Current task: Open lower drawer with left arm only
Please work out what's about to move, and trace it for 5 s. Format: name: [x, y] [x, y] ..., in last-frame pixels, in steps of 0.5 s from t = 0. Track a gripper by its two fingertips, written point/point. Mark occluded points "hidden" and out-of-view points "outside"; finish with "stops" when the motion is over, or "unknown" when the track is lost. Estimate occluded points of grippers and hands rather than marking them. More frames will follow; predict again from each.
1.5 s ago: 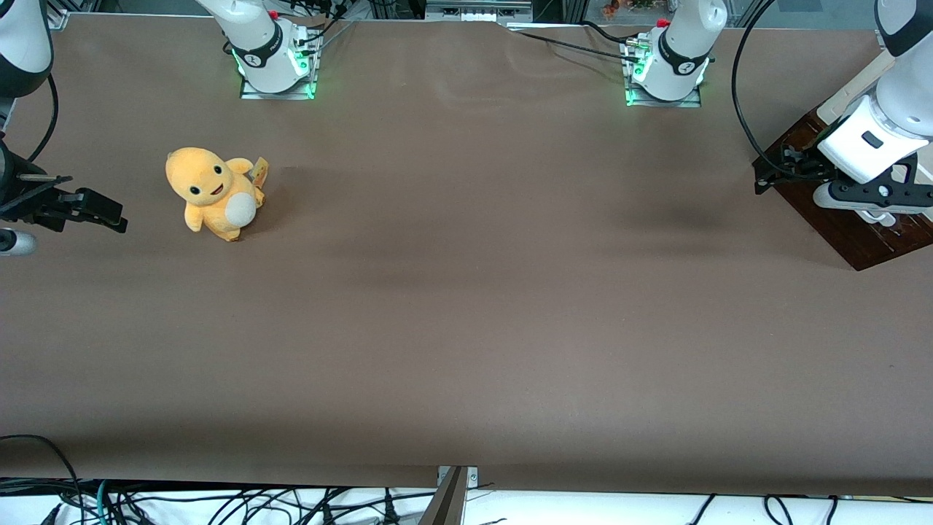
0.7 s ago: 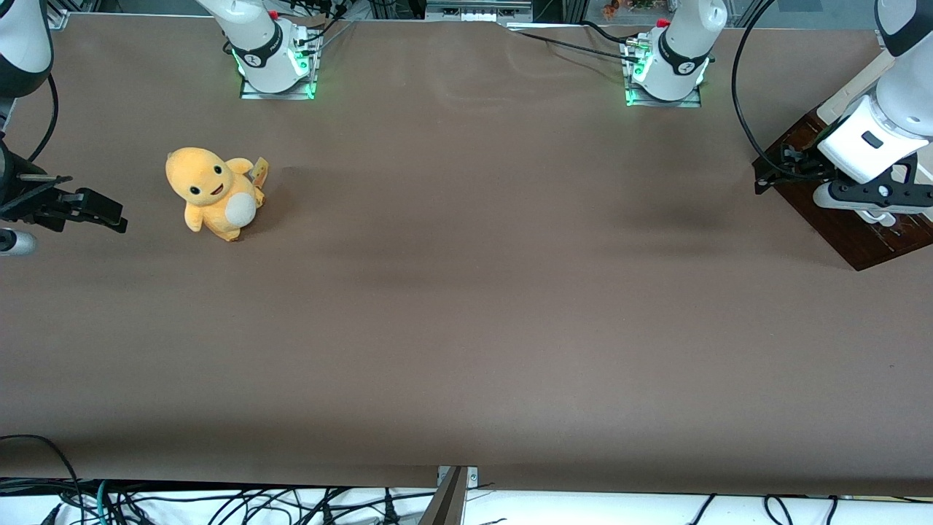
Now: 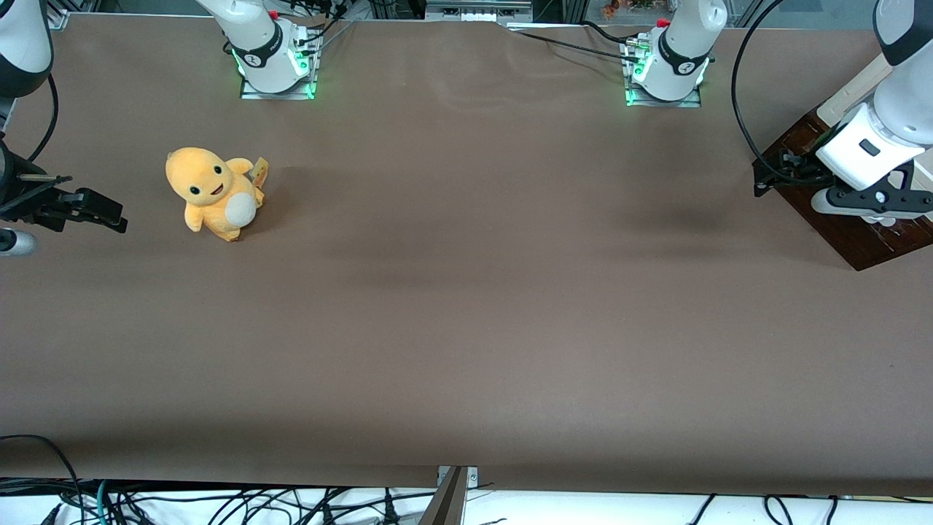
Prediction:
gripper: [757, 192]/[814, 195] [751, 201]/[807, 204] [772, 198]/[831, 195] [785, 200]/[845, 185] [766, 208]/[816, 187] [784, 208]/[823, 190] [826, 201]/[855, 185] [834, 200]/[858, 187] [832, 197]/[852, 186] [834, 192]/[852, 182] [842, 186]/[848, 183]

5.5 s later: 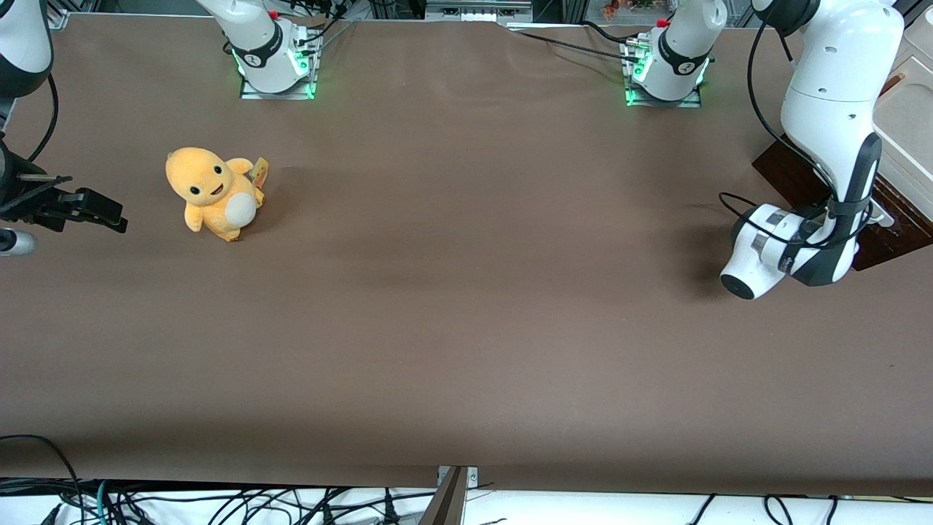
wooden lower drawer with white handle: [892, 171] [879, 179] [869, 186] [868, 188] [864, 189] [860, 191] [855, 192] stops
gripper: [840, 187]/[847, 183] [829, 195]/[835, 191] [819, 203]/[825, 199] [817, 204]/[823, 200] [813, 206]/[820, 202] [809, 207]/[815, 204] [804, 207]/[810, 203] [792, 215]/[820, 199] [773, 214]/[820, 195] [733, 209]/[788, 194] [714, 184]/[772, 181]

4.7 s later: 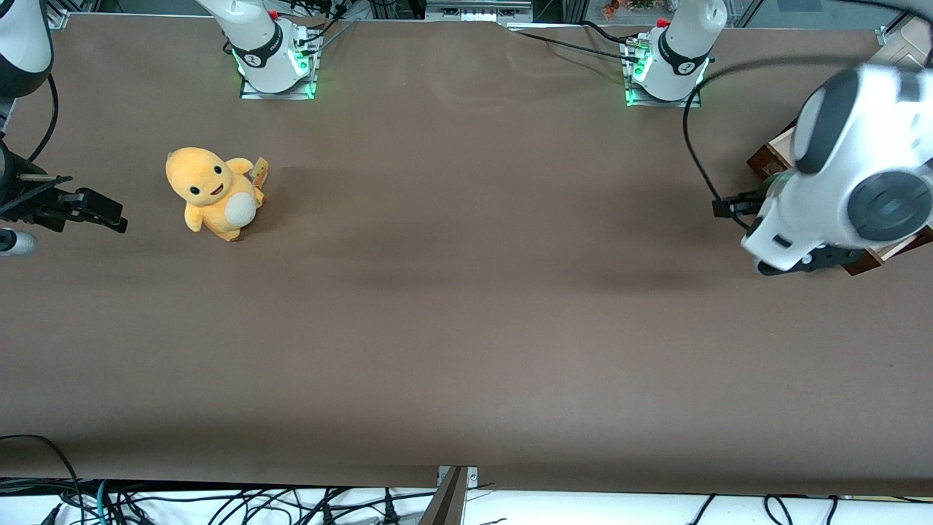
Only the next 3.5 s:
gripper: [726, 204]/[783, 191] [719, 189]/[777, 188] [751, 213]/[807, 209] [741, 187]/[797, 185] stops

